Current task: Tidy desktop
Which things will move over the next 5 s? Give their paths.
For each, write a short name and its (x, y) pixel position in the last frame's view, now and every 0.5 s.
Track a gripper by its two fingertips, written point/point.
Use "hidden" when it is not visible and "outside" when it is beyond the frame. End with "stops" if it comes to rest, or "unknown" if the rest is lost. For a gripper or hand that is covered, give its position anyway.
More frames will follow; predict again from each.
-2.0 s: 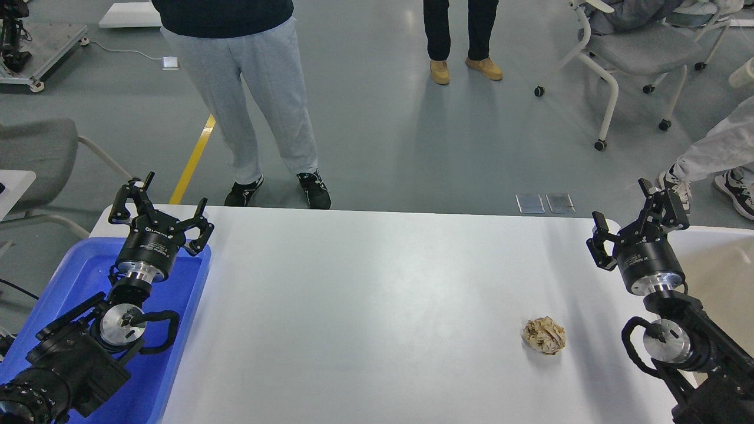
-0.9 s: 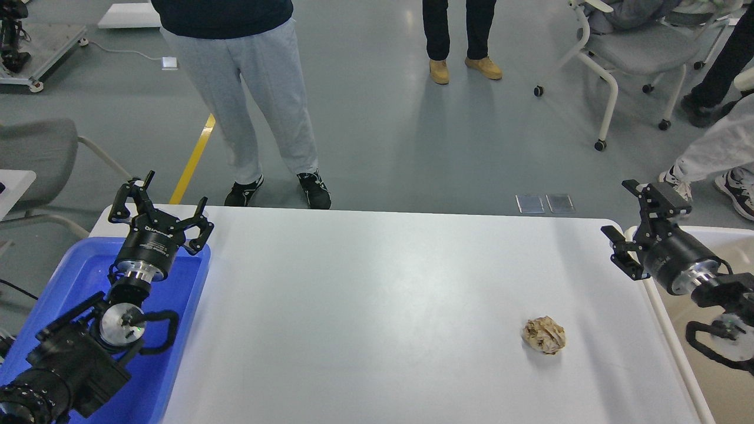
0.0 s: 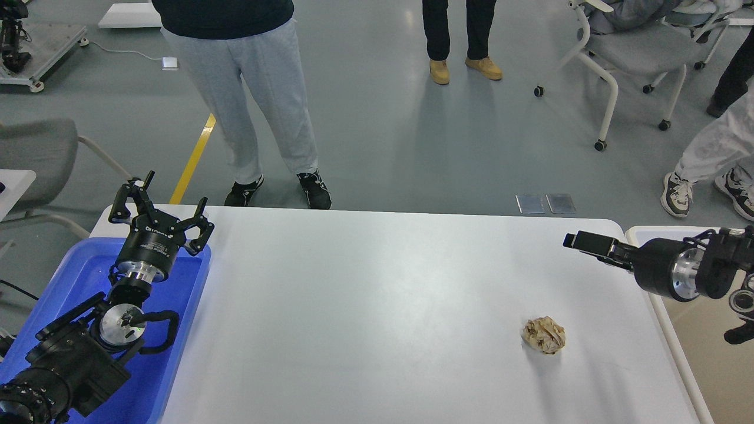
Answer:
crumpled brown paper ball: (544, 336) (544, 336) (544, 336) (544, 336) (544, 335) (544, 334) (543, 334) (542, 334) (552, 317) (574, 277) (601, 230)
robot's right gripper: (563, 229)/(599, 245) (533, 271)/(573, 262) (524, 312)/(561, 296) (515, 326)/(552, 310) (511, 328)/(547, 313) (512, 329)/(548, 314) (513, 329)/(538, 317) (526, 322)/(526, 322) (528, 316)/(528, 316) (554, 268)/(554, 268) (574, 216)/(574, 216)

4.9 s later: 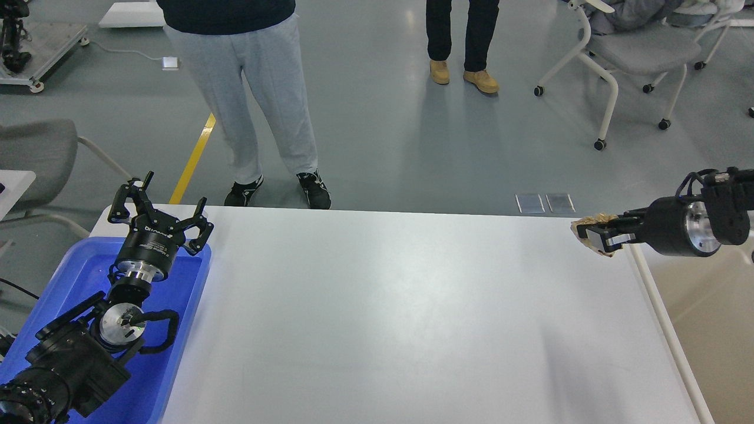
crumpled brown paper ball: (594, 232) (632, 221) (670, 209) hidden hidden (753, 323) (751, 324) (748, 324) hidden hidden hidden
robot's right gripper: (573, 223)/(573, 223) (586, 198)/(586, 198) (635, 187)/(635, 187) (738, 187)/(738, 187) outside outside outside outside outside outside (740, 255)/(744, 299)

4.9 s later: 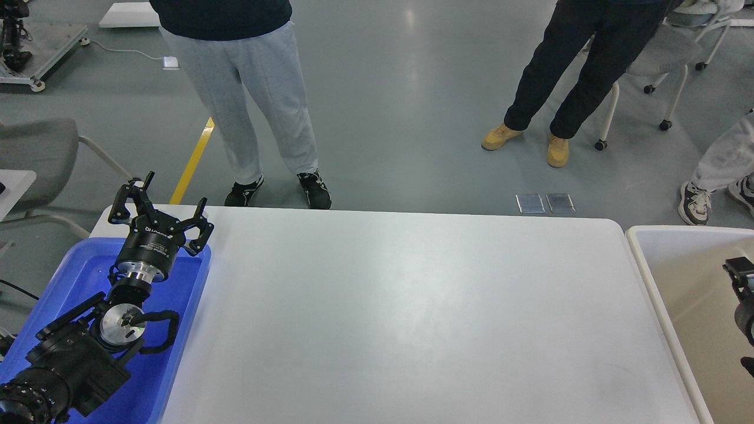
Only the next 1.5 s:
robot's right gripper: (739, 263)/outside (726, 202)/(698, 242) (717, 165)/(666, 195) (664, 174)/(615, 200)

